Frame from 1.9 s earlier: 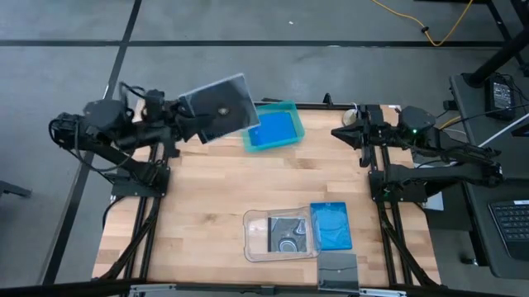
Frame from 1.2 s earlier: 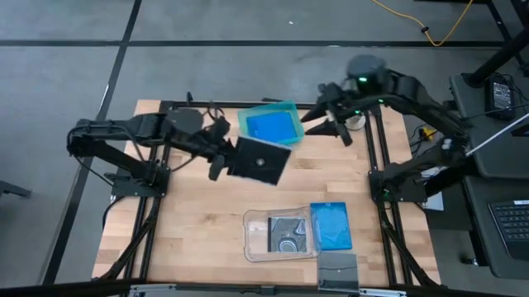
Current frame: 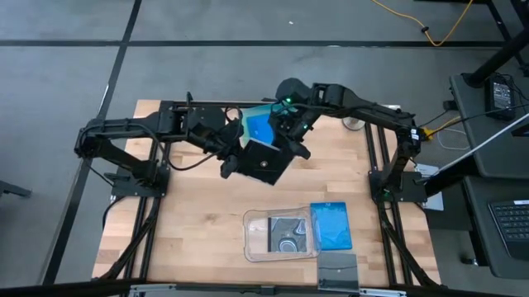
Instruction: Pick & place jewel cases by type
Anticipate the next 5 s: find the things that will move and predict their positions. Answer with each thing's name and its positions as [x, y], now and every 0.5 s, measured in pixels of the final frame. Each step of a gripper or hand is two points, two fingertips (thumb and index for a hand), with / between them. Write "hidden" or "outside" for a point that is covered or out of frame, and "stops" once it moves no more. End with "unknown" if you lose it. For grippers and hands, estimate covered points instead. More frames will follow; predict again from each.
black CD jewel case: [264, 162] [262, 164] [266, 166] [280, 193] [285, 223] [287, 233] [288, 235] stops
robot's left gripper: [253, 162]/[253, 162] [253, 164]/[253, 165] [222, 154]/[222, 158] [195, 125]/[196, 129] [200, 125]/[202, 130] [204, 128]/[205, 133] [204, 128]/[205, 133] [204, 128]/[205, 133] [205, 130]/[206, 136] [214, 129]/[216, 134] [222, 120]/[225, 123]
robot's right gripper: [274, 164]/[269, 157] [270, 158]/[270, 157] [273, 158]/[272, 157] [289, 185]/[289, 184] [286, 222]/[286, 221] [292, 231]/[292, 230] [290, 231]/[290, 227] [294, 223]/[294, 218] [309, 190]/[312, 183] [330, 213]/[330, 211] [331, 207]/[331, 207]

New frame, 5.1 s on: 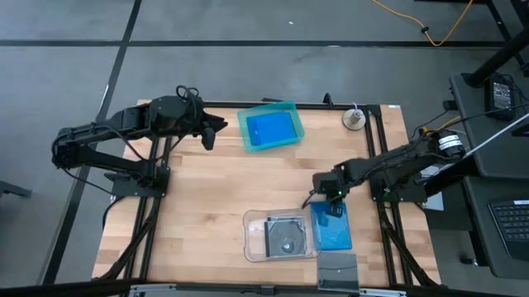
blue Blu-ray case: [331, 226] [331, 226] [331, 226] [329, 224] [322, 201] [302, 185] [284, 179] [279, 179] [279, 179] [275, 179] [270, 180]
robot's left gripper: [224, 120]/[227, 124] [231, 129]/[234, 133] [230, 125]/[233, 128] [230, 123]/[233, 126] [230, 123]/[233, 126] [233, 122]/[236, 125] [234, 122]/[237, 125] [232, 132]/[235, 135] [243, 165]/[245, 166] [250, 184]/[255, 186] [251, 186]/[257, 187]
robot's right gripper: [329, 202]/[329, 202] [325, 190]/[325, 190] [332, 213]/[332, 213] [331, 215]/[331, 215] [324, 194]/[324, 194] [304, 166]/[304, 166] [276, 168]/[276, 168] [291, 162]/[291, 162] [309, 165]/[309, 165] [295, 175]/[295, 175] [292, 183]/[292, 183]

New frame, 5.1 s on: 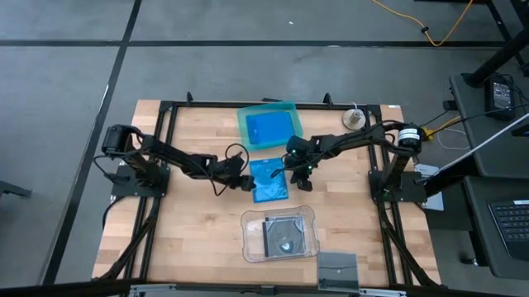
blue Blu-ray case: [269, 180] [269, 179] [270, 178] [272, 175] [275, 172] [275, 164] [264, 148] [250, 131] [237, 117] [235, 113] [229, 106]
robot's left gripper: [248, 184]/[255, 186] [247, 180]/[255, 181] [257, 182]/[264, 182] [264, 177]/[269, 177] [272, 174]/[272, 174] [274, 168]/[274, 168] [265, 153]/[265, 153] [250, 131]/[250, 131] [237, 124]/[237, 124] [234, 119]/[234, 120] [229, 112]/[229, 113]
robot's right gripper: [292, 183]/[292, 183] [290, 181]/[290, 181] [288, 180]/[288, 180] [288, 180]/[287, 180] [288, 181]/[288, 181] [296, 175]/[296, 175] [300, 149]/[300, 149] [305, 138]/[305, 138] [301, 132]/[301, 132] [304, 131]/[304, 130] [317, 121]/[317, 120]

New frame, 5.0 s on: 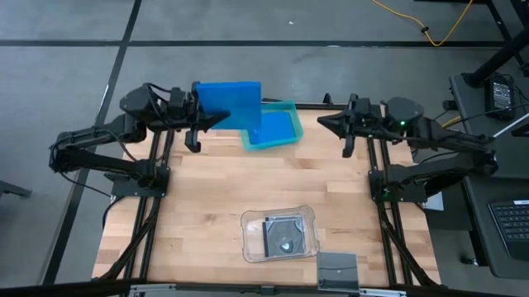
blue Blu-ray case: [229, 106] [236, 109] [230, 116] [217, 133] [231, 151] [244, 169] [235, 142] [221, 104] [214, 74] [237, 80] [250, 82]
robot's left gripper: [229, 112]/[229, 113] [235, 115]/[235, 115] [232, 118]/[232, 119] [219, 126]/[219, 127] [242, 138]/[243, 138] [242, 163]/[242, 163] [237, 154]/[237, 154] [221, 110]/[221, 110] [214, 86]/[214, 87] [229, 84]/[229, 84] [255, 98]/[255, 99]
robot's right gripper: [317, 121]/[317, 120] [318, 118]/[318, 118] [318, 119]/[318, 118] [318, 119]/[318, 118] [318, 119]/[318, 118] [318, 119]/[318, 118] [318, 118]/[318, 117] [318, 119]/[318, 118] [318, 120]/[318, 119] [318, 123]/[318, 122] [306, 109]/[305, 105]

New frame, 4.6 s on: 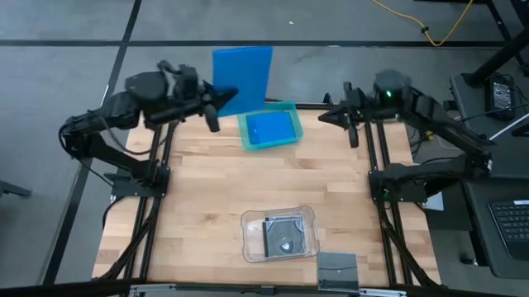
blue Blu-ray case: [241, 81] [252, 82] [263, 83] [269, 76] [275, 70] [280, 69] [280, 88] [279, 108] [278, 123] stops
robot's left gripper: [236, 89]/[236, 89] [256, 97]/[256, 98] [255, 90]/[255, 90] [262, 89]/[262, 90] [261, 86]/[262, 89] [233, 92]/[235, 100] [235, 98]/[237, 107] [235, 103]/[237, 113] stops
robot's right gripper: [318, 120]/[318, 120] [302, 104]/[301, 99] [290, 91]/[285, 81] [283, 87]/[278, 79] [281, 84]/[280, 82] [295, 71]/[294, 69] [284, 91]/[284, 89] [285, 112]/[285, 111] [283, 121]/[282, 119] stops

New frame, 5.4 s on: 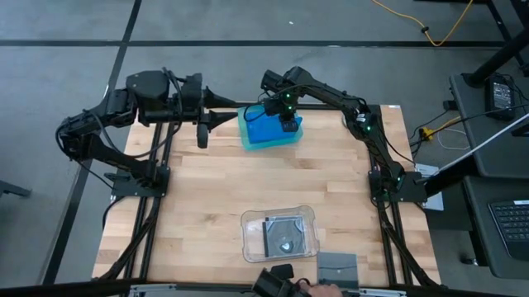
human hand: [299, 292]/[303, 283] [296, 291]/[299, 279] [293, 289]/[295, 274] [285, 285]/[287, 269] [277, 283]/[279, 267] [271, 293]/[273, 287] [287, 282]/[285, 269] [291, 281]/[289, 267] [290, 284]/[290, 271] [289, 288]/[290, 278] [288, 293]/[289, 283]
robot's left gripper: [235, 104]/[237, 114] [243, 113]/[244, 123] [245, 114]/[245, 123] stops
robot's right gripper: [283, 123]/[283, 121] [280, 119]/[279, 117] [277, 117]/[276, 111] [270, 111]/[269, 105] [264, 108]/[263, 101] [254, 122]/[252, 115] [263, 105]/[263, 99] [266, 103]/[267, 101] [267, 106]/[267, 106] [270, 114]/[270, 114] [269, 124]/[269, 124]

